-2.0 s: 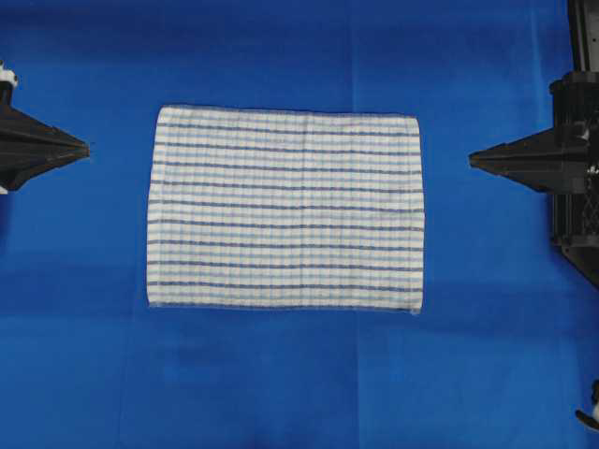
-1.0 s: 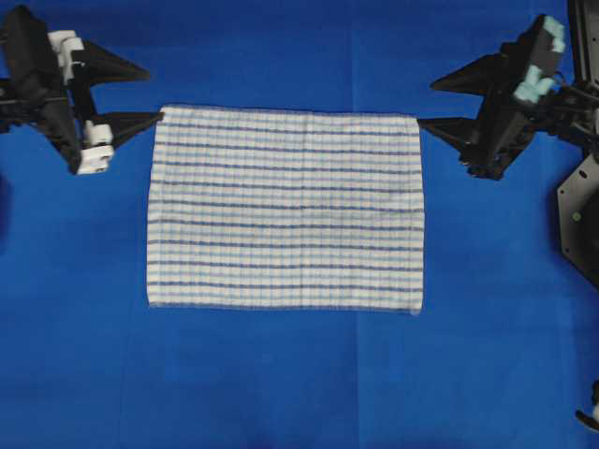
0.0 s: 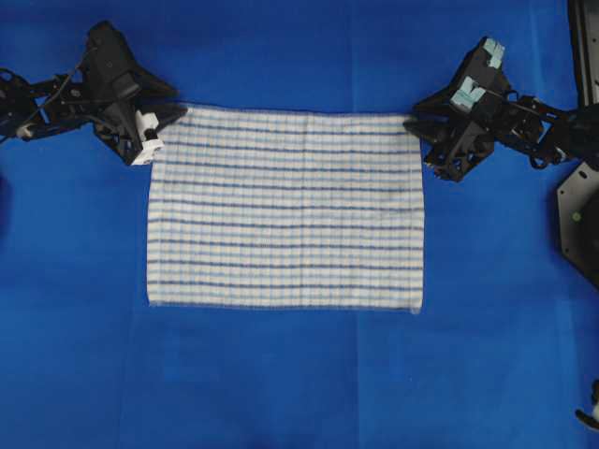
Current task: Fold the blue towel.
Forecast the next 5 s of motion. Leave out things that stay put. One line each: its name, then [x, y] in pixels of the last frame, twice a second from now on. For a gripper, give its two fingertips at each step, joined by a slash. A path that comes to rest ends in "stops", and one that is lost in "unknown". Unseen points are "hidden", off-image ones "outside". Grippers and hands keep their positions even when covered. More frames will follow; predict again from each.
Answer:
blue-striped white towel: [285, 209] [286, 206] [286, 206] [286, 216] [286, 241] [285, 251] stops
robot's left gripper: [174, 96]/[183, 113] [179, 110]/[181, 115] [173, 109]/[175, 114] [176, 140]/[177, 146] [167, 227]/[167, 232] [166, 279]/[165, 285] [165, 270]/[163, 282] [166, 229]/[162, 270] [172, 177]/[173, 218] [174, 189]/[176, 215] [171, 201]/[171, 206]
robot's right gripper: [408, 124]/[421, 108] [407, 117]/[410, 113] [410, 108]/[413, 104] [411, 143]/[413, 139] [422, 223]/[423, 219] [424, 262]/[425, 258] [416, 271]/[417, 261] [408, 280]/[414, 229] [400, 224]/[415, 177] [402, 218]/[414, 186] [407, 208]/[408, 206]

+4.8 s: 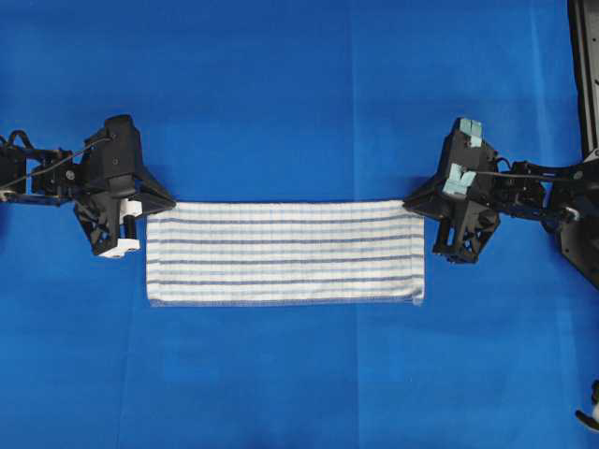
blue-striped white towel: [285, 253] [286, 252] [288, 250] [294, 234] [307, 203] [325, 180] [323, 181] [322, 183] [317, 185] [300, 189] [297, 190]
robot's left gripper: [170, 201]/[171, 206] [170, 200]/[170, 205] [167, 209]/[167, 215] [191, 246]/[190, 252] [277, 278]/[277, 284] [364, 291]/[364, 297] [372, 293]/[373, 299] [330, 296]/[331, 301] [308, 292]/[308, 297] [295, 271]/[302, 316] [240, 228]/[243, 267]
robot's right gripper: [407, 206]/[408, 204] [406, 208]/[407, 206] [419, 211]/[420, 209] [392, 168]/[393, 165] [344, 91]/[345, 88] [361, 54]/[362, 52] [365, 56]/[366, 54] [301, 45]/[302, 42] [287, 43]/[288, 40] [276, 68]/[295, 23] [304, 69]/[328, 19]

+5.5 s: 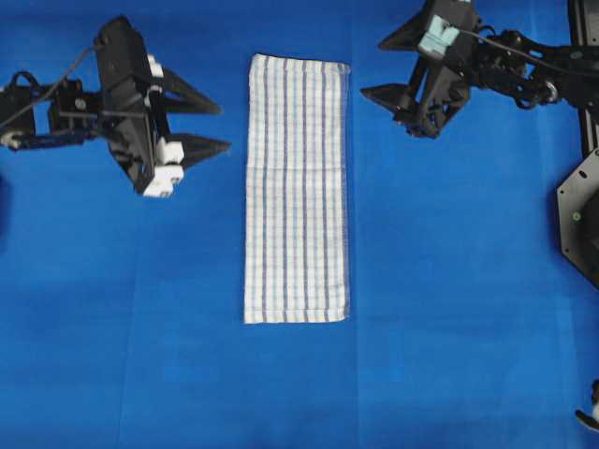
blue-striped white towel: [297, 190] [297, 190] [297, 190] [297, 189] [297, 188] [297, 187] [296, 195] [296, 219] [296, 246] [296, 254] [296, 254]
robot's left gripper: [218, 109]/[229, 148] [229, 89]/[242, 126] [244, 35]/[263, 66] [251, 43]/[270, 71] [264, 65]/[267, 71] [265, 63]/[269, 69] [269, 62]/[273, 68] [262, 151]/[264, 159] [258, 269]/[258, 277] [259, 293]/[259, 302] [258, 298]/[257, 306]
robot's right gripper: [359, 90]/[385, 43] [358, 91]/[384, 44] [331, 71]/[360, 31] [330, 74]/[361, 39] [334, 77]/[338, 73] [334, 73]/[338, 69] [338, 70]/[342, 66] [345, 143]/[347, 138] [346, 244]/[347, 238] [346, 267]/[347, 260] [347, 274]/[348, 267]

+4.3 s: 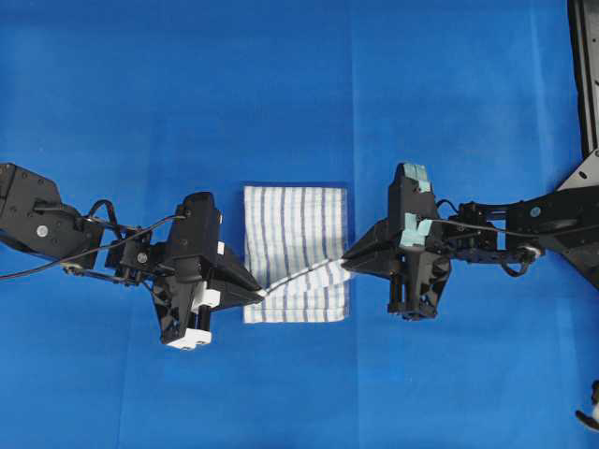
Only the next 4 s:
robot's left gripper: [260, 292]/[259, 300] [258, 298]/[257, 306] [254, 283]/[250, 324] [237, 273]/[232, 322] [190, 224]/[179, 278] [121, 193]/[108, 250] [86, 185]/[74, 239] [81, 181]/[70, 235] [81, 181]/[70, 234]
robot's right gripper: [348, 265]/[349, 258] [346, 274]/[347, 267] [344, 293]/[351, 248] [347, 297]/[352, 239] [403, 248]/[401, 183] [467, 228]/[463, 164] [471, 223]/[470, 162] stops

